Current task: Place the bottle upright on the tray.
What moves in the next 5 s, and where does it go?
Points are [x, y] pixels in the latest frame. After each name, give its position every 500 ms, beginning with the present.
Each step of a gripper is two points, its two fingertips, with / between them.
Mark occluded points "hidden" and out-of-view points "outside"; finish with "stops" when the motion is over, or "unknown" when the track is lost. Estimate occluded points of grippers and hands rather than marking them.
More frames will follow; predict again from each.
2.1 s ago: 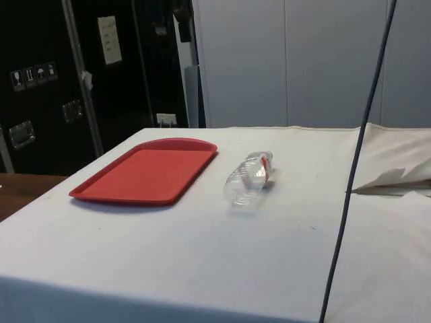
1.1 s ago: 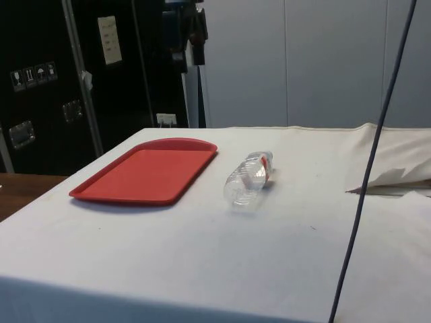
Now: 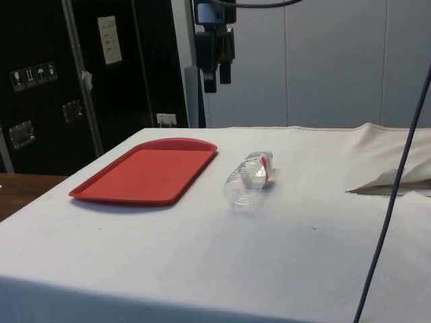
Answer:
black two-finger gripper: [211, 92]/[226, 83] [213, 110]/[228, 100] [217, 127]/[231, 114] [220, 141]/[234, 128] [229, 153]/[241, 138] [240, 157]/[251, 142] [252, 153]/[262, 139] [256, 151]/[266, 137] [256, 151]/[267, 137] [255, 153]/[270, 138] [251, 150]/[268, 136]

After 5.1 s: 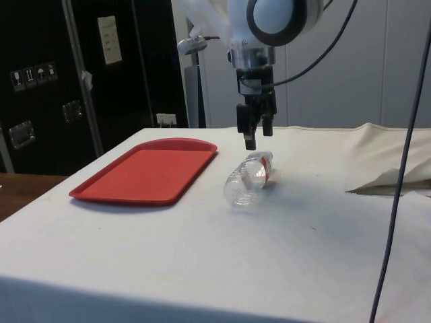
black two-finger gripper: [251, 149]/[268, 135] [250, 149]/[268, 135] [247, 149]/[269, 135] [245, 149]/[270, 136] [244, 150]/[271, 137] [242, 150]/[272, 137] [240, 149]/[273, 138] [239, 148]/[274, 138] stops

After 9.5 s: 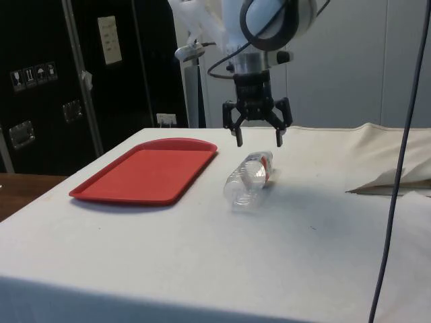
black two-finger gripper: [240, 146]/[279, 146] [238, 146]/[277, 147] [235, 146]/[275, 147] [233, 145]/[273, 148] [232, 145]/[271, 148] [231, 147]/[272, 150] [231, 153]/[273, 155] [231, 159]/[274, 161] [232, 164]/[274, 166] [233, 168]/[275, 170] [233, 170]/[274, 172]

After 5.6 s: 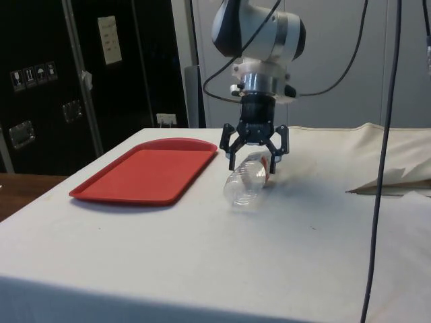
clear plastic bottle: [249, 177] [249, 177] [249, 177] [249, 177] [249, 177] [249, 177] [249, 177] [249, 177] [248, 175] [247, 171] [243, 156]
black two-finger gripper: [232, 170]/[272, 173] [233, 168]/[273, 172] [234, 168]/[273, 172] [236, 170]/[276, 174] [239, 170]/[278, 174] [238, 169]/[277, 173] [238, 171]/[277, 175] [239, 172]/[274, 176] [246, 175]/[266, 177] [246, 173]/[262, 175] [244, 157]/[259, 159]

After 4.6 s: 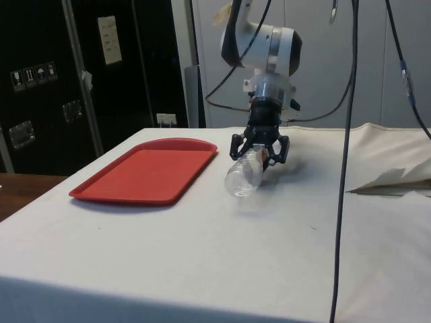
clear plastic bottle: [246, 171] [243, 152] [239, 145] [236, 148] [233, 138] [231, 124] [229, 113] [228, 108] [229, 110] [231, 113] [233, 116]
black two-finger gripper: [246, 173]/[261, 175] [243, 153]/[258, 155] [240, 146]/[255, 148] [236, 147]/[252, 149] [234, 136]/[249, 138] [232, 121]/[247, 123] [230, 110]/[245, 111] [229, 103]/[245, 104] stops

